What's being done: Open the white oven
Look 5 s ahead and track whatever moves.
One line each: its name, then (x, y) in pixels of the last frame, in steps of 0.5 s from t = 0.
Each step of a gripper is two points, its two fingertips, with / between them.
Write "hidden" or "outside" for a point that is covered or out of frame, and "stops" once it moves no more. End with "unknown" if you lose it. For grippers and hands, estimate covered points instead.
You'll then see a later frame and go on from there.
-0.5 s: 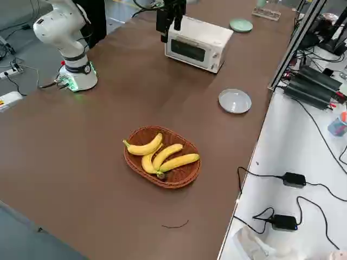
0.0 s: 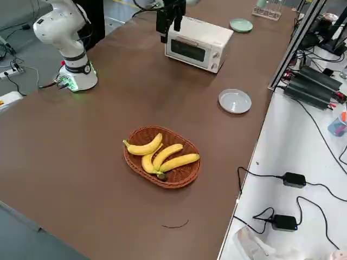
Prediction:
white oven door: (188, 51) (188, 51) (188, 51) (188, 51) (188, 51) (188, 51) (188, 52) (187, 54) (185, 55) (181, 69) (181, 69)
black robot gripper: (164, 43)/(177, 30) (174, 45)/(184, 36) (183, 48)/(190, 41) (188, 49)/(192, 44) (186, 47)/(190, 42) (184, 45)/(187, 41) (182, 45)/(185, 42) (180, 50)/(182, 46) (177, 55)/(180, 51) (171, 77)/(174, 74) (170, 84)/(173, 81)

